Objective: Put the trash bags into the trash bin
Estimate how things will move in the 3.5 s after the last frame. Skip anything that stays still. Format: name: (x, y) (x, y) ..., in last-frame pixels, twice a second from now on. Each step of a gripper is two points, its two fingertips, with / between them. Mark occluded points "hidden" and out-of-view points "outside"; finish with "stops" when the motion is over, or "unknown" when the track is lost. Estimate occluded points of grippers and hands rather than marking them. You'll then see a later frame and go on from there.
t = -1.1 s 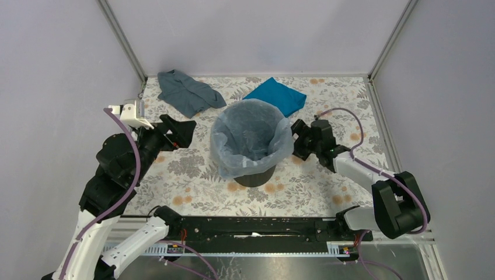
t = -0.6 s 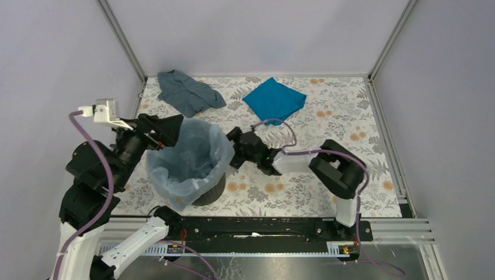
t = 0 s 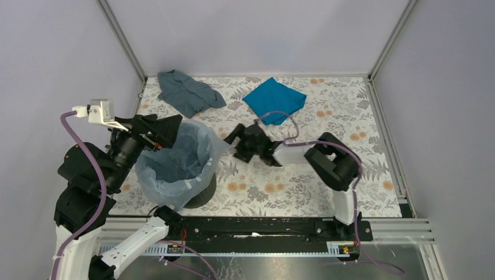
black trash bin lined with a translucent blue bag: (181, 163) (185, 163) (186, 163) (186, 163) (177, 161) (162, 157) stops
robot's left gripper: (159, 113)/(182, 113) (164, 115)/(187, 115) (165, 115)/(188, 116) (166, 115)/(189, 116) (164, 115)/(187, 115) (163, 111)/(186, 112) (164, 98)/(190, 98) (163, 95)/(189, 95)
robot's right gripper: (220, 143)/(233, 153) (237, 154)/(252, 157) (230, 132)/(245, 136) (252, 171)/(265, 165) (202, 183)/(212, 175) (208, 180)/(223, 171) (256, 151)/(277, 139) (278, 121)/(303, 110)

